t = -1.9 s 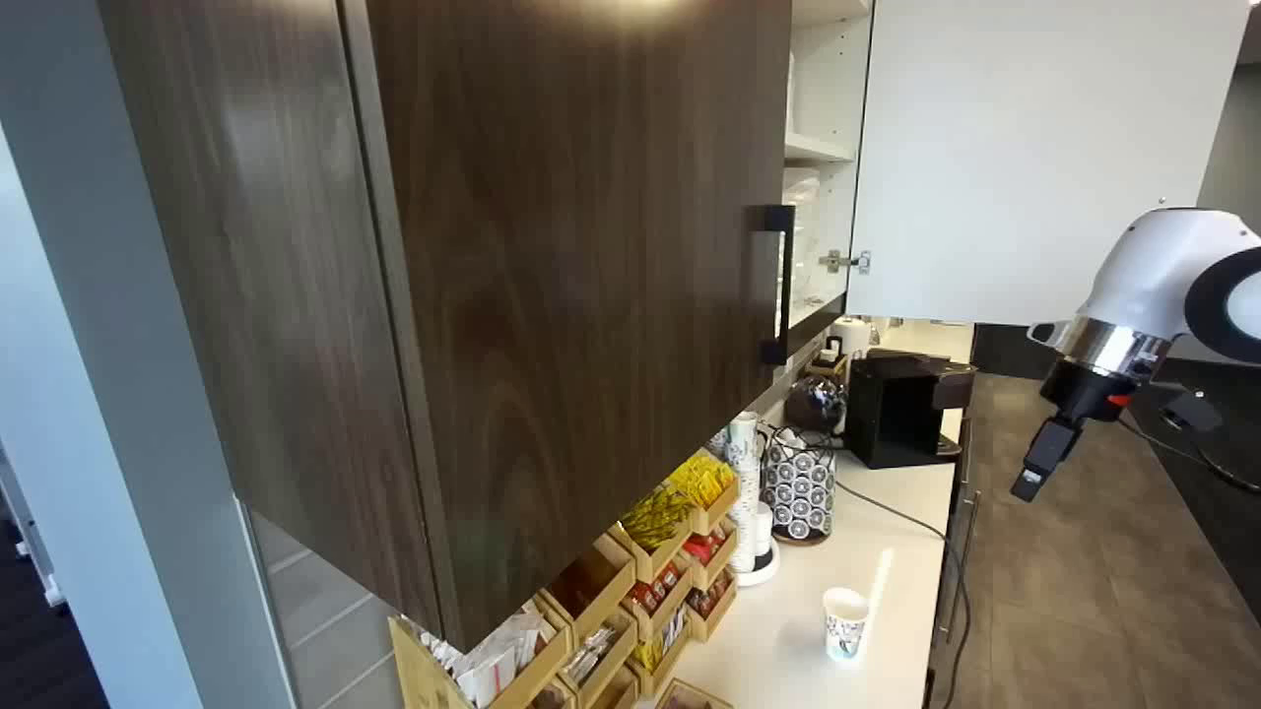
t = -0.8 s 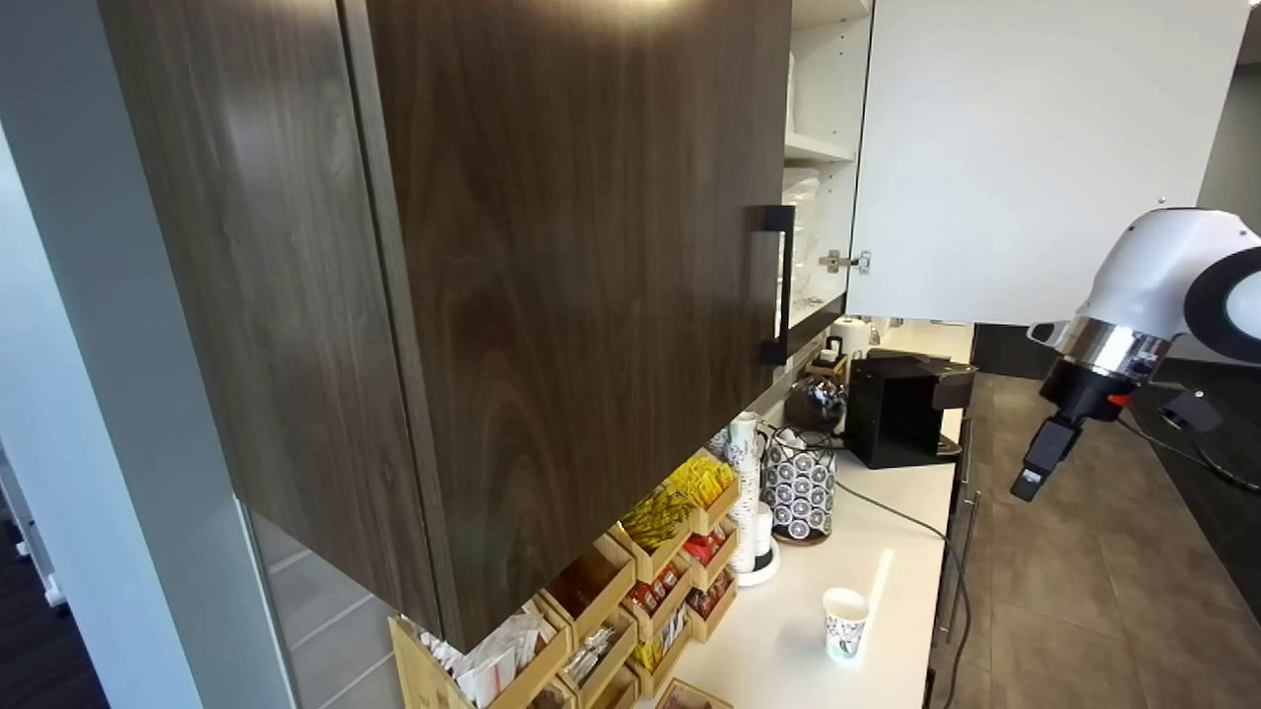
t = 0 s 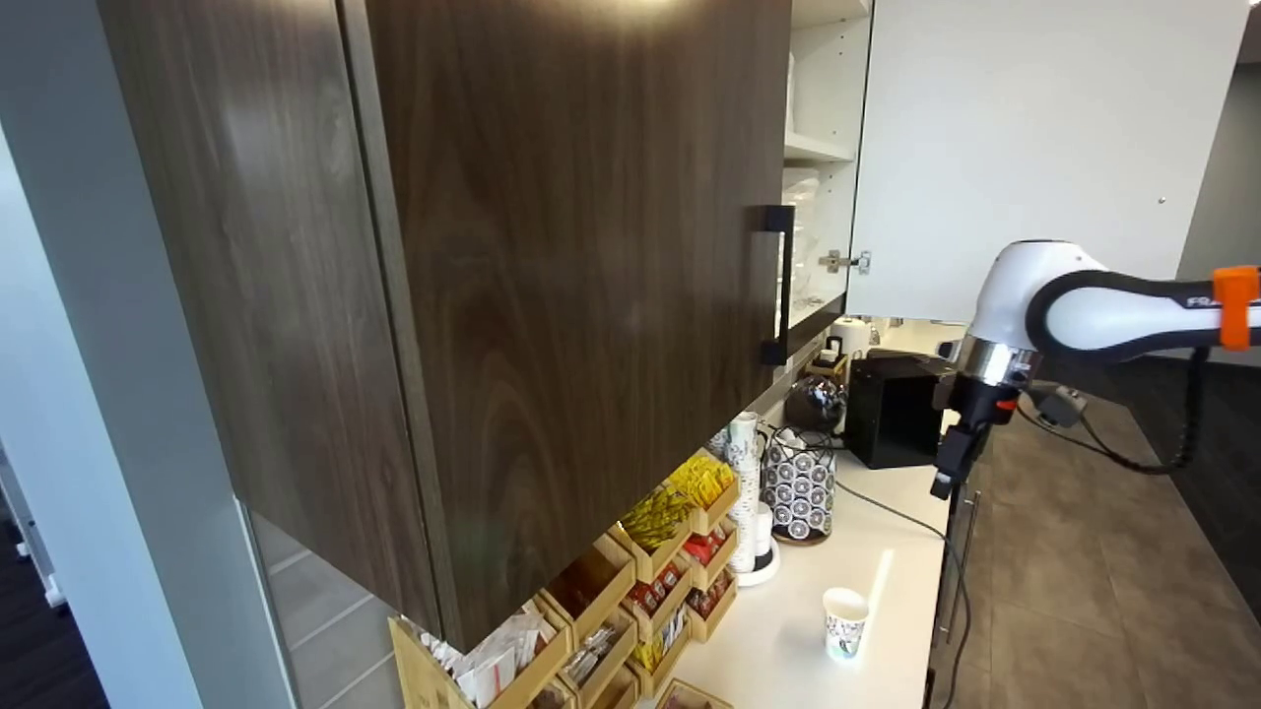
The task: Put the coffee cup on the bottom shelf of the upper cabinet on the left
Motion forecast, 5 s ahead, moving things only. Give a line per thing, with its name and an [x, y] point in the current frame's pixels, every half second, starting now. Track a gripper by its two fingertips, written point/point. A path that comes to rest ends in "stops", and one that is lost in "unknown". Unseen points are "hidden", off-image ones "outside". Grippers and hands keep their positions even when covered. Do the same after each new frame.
gripper: [956, 480]/[941, 496] [917, 482]/[902, 505] [913, 484]/[898, 507] [914, 486]/[899, 509] [907, 530]/[892, 557] [899, 555]/[879, 583] [900, 562]/[879, 587] [893, 584]/[867, 605] [885, 591]/[857, 609] [882, 598]/[853, 613] [880, 604]/[852, 614]

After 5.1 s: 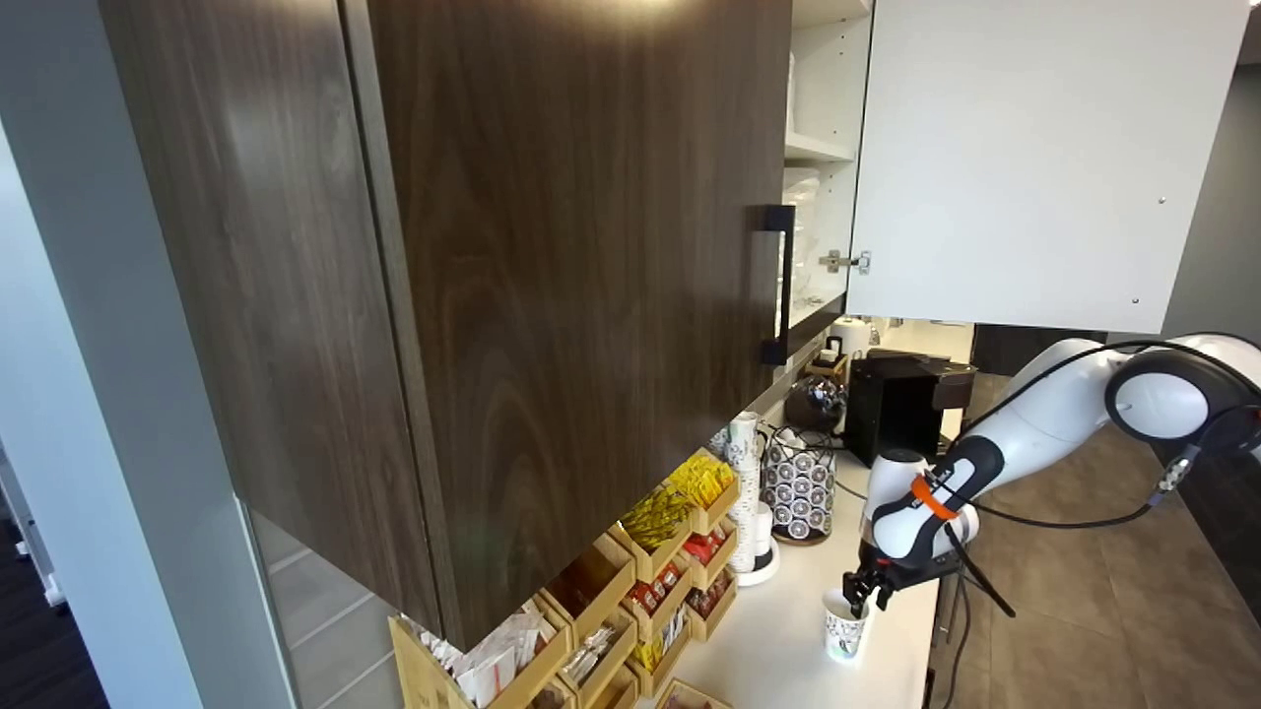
patterned paper coffee cup: [845, 622] [851, 625] [849, 594] [851, 518] [854, 494] [858, 466] [871, 397] [884, 364] [881, 354] [868, 311] [850, 278]
gripper: [879, 607]/[856, 616] [869, 613]/[865, 614] [863, 585]/[862, 585] [870, 508]/[868, 508] [880, 487]/[879, 488] [875, 457]/[873, 457] [889, 382]/[888, 383] [903, 351]/[902, 351] [898, 344]/[896, 345] [902, 285]/[901, 285] [864, 264]/[863, 264]

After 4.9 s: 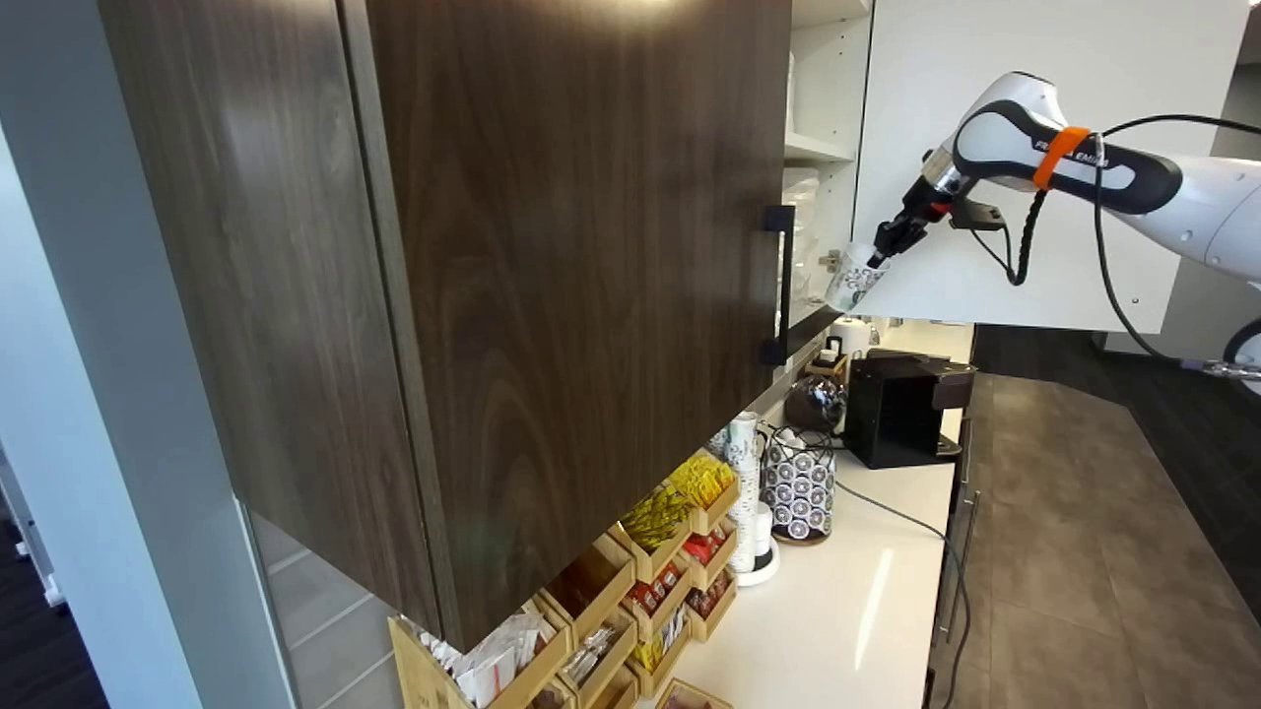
patterned paper coffee cup: [853, 278] [840, 280] [827, 282] [828, 282] [835, 289] [830, 284] [822, 283] [811, 281] stops
gripper: [874, 268]/[873, 268] [848, 260]/[847, 260] [841, 273]/[841, 273] [839, 272]/[838, 272] [834, 286]/[824, 286] [836, 270]/[814, 269] [824, 274]/[806, 271] [814, 264]/[809, 263] [816, 258]/[814, 258] [819, 261]/[808, 259] [847, 235]/[821, 230]

